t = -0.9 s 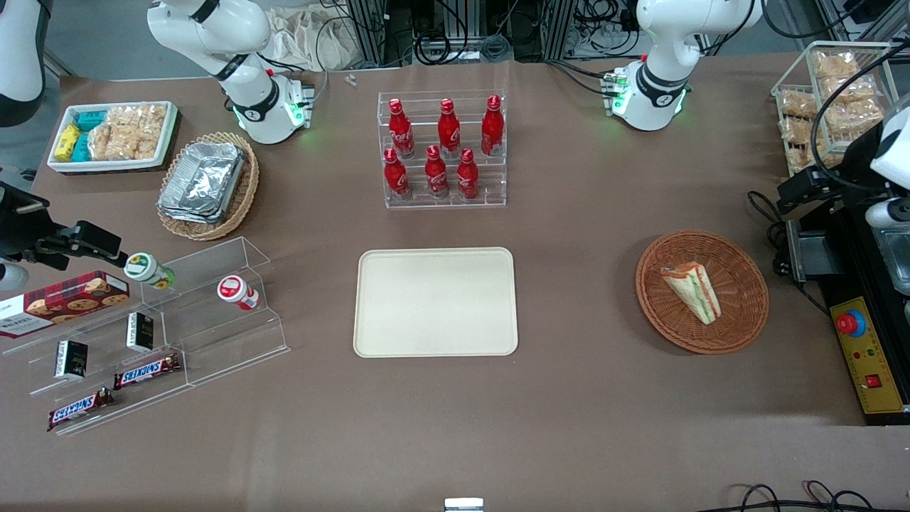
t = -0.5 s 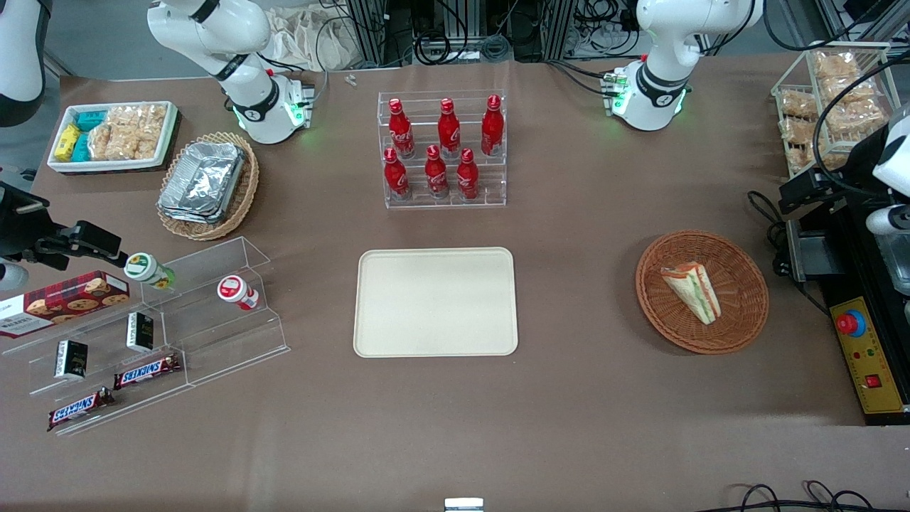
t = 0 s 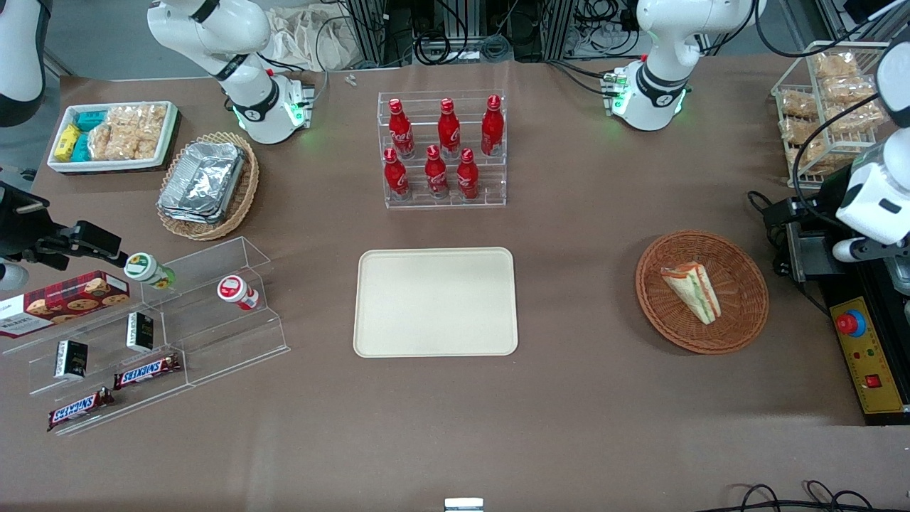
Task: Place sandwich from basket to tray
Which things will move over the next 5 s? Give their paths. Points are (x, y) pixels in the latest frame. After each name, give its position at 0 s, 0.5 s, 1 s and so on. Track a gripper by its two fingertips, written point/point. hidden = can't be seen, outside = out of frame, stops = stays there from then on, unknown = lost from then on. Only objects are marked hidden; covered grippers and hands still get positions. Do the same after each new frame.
wrapped triangular sandwich: (692, 290) (692, 290) (692, 290) (692, 290) (699, 283) (723, 255) (725, 237) (630, 238) hidden hidden hidden
gripper: (766, 227)/(818, 218) (739, 254)/(782, 242) (707, 286)/(743, 268) (690, 299)/(721, 280) (686, 302)/(706, 288) (715, 277)/(726, 269) (736, 248)/(745, 243) (628, 246)/(637, 243) (519, 258)/(526, 258) (487, 283)/(493, 284) (483, 288)/(499, 289)

